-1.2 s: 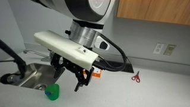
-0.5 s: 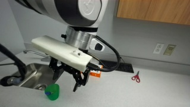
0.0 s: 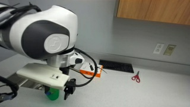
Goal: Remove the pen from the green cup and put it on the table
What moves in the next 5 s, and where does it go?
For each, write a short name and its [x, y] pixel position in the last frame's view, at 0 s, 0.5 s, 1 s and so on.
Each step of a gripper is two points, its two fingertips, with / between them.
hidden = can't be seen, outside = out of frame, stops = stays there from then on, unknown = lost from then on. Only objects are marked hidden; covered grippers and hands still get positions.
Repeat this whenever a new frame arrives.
pen with blue cap: [50, 93] [50, 93] [50, 93] [50, 93] [50, 93] [50, 92] [51, 91] [51, 84] [58, 78] [70, 80] [75, 86]
green plastic cup: [52, 92] [52, 92] [52, 92] [52, 92] [52, 92] [53, 91] [53, 91] [54, 89] [55, 87] stops
black two-finger gripper: [46, 93]/[65, 99] [42, 91]/[61, 97] [41, 91]/[60, 97] [38, 93]/[56, 97] [34, 96]/[51, 97] [38, 95]/[49, 96] [43, 94]/[48, 95] [46, 87]/[49, 88] [53, 81]/[56, 81] [67, 82]/[69, 83] [72, 87]/[74, 88]

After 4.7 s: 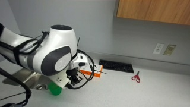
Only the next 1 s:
pen with blue cap: [74, 83] [75, 88] [74, 89]
black two-finger gripper: [72, 84]/[74, 85] [72, 89]/[74, 90] [69, 86]/[76, 90]

